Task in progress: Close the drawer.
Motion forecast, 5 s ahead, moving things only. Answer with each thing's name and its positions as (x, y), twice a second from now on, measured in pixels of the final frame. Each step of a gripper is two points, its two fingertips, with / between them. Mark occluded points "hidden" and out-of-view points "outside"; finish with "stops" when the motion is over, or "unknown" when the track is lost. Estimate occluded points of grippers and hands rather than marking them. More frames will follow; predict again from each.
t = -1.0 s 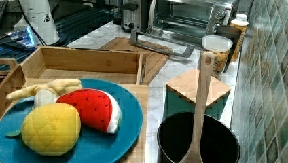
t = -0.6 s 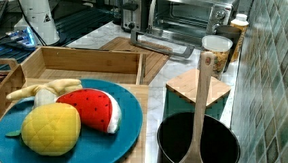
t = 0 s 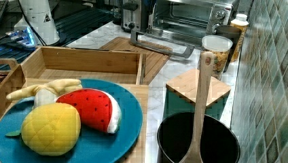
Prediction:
wooden drawer: (85, 71) (85, 71) (85, 71) (85, 71) (85, 71) (85, 71) (85, 71) (84, 71) (82, 75) (77, 86) (68, 104)
robot gripper: (149, 13)/(151, 12) (142, 23)/(144, 23) (135, 34)/(137, 33) (127, 39)/(129, 38) (119, 41)/(121, 40) (110, 42)/(113, 41) (102, 44)/(104, 43) (105, 52)/(107, 51) (98, 55)/(100, 54) (90, 63)/(92, 62) (81, 75)/(83, 73)

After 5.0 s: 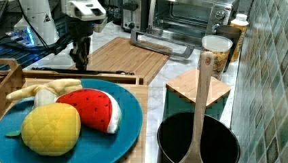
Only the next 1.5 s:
robot gripper: (81, 75)/(83, 73) (78, 79)/(81, 77) (76, 83)/(78, 81) (73, 87)/(76, 85)

